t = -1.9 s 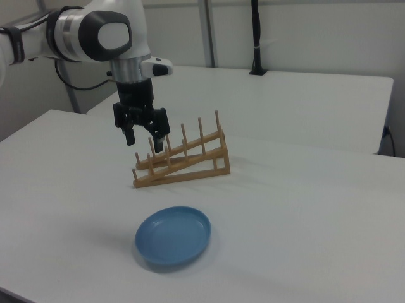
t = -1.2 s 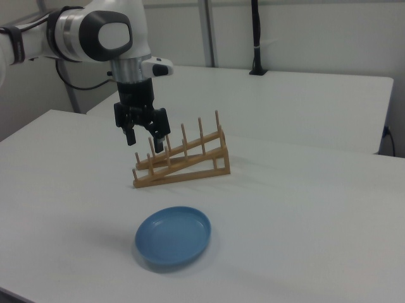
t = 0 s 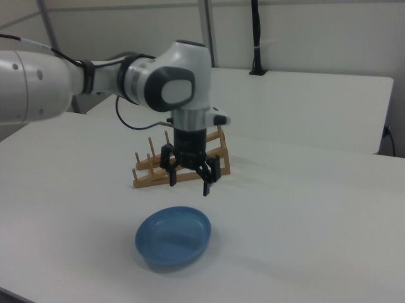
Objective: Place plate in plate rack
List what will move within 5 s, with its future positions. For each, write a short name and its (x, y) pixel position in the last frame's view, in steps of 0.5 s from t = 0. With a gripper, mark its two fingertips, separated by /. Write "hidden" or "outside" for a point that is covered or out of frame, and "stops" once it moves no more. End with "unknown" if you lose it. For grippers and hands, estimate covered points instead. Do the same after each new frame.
blue plate: (173, 236) (173, 236) (173, 236) (173, 236) (171, 236) (172, 226) (174, 208) (177, 190) (170, 146) (160, 109) (152, 113)
gripper: (206, 195)/(175, 186) (214, 226)/(183, 215) (218, 231)/(190, 218) (220, 233)/(197, 224) (216, 234)/(199, 228) (205, 230)/(203, 229) (206, 228)/(204, 227) (210, 198)/(209, 198) (207, 101)/(205, 102) (172, 77)/(171, 78) (148, 75)/(147, 77)

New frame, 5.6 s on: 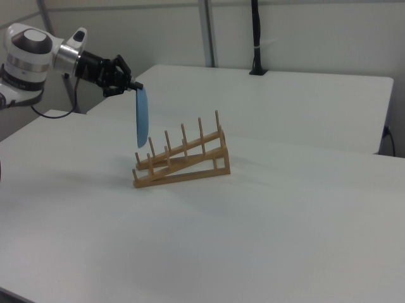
blue plate: (142, 117) (142, 129) (141, 141) (141, 144) (141, 146) (141, 147) (141, 148) (137, 148) (134, 148) (136, 147) (140, 147)
gripper: (142, 88)/(142, 89) (139, 104)/(139, 105) (139, 113)/(139, 114) (139, 119)/(138, 120) (141, 120)/(141, 122) (148, 123)/(143, 135) (142, 125)/(132, 142) (123, 126)/(108, 133) (136, 127)/(121, 135) (149, 124)/(134, 132) (151, 123)/(135, 126)

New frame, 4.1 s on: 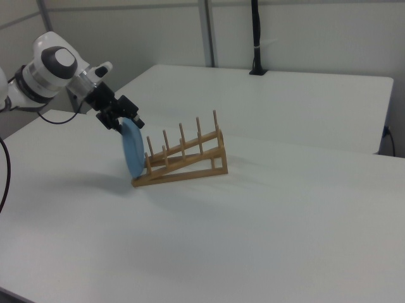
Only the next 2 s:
gripper: (142, 127)/(127, 135) (154, 123)/(139, 131) (144, 122)/(128, 122) (122, 129)/(105, 123) (135, 132)/(111, 124)

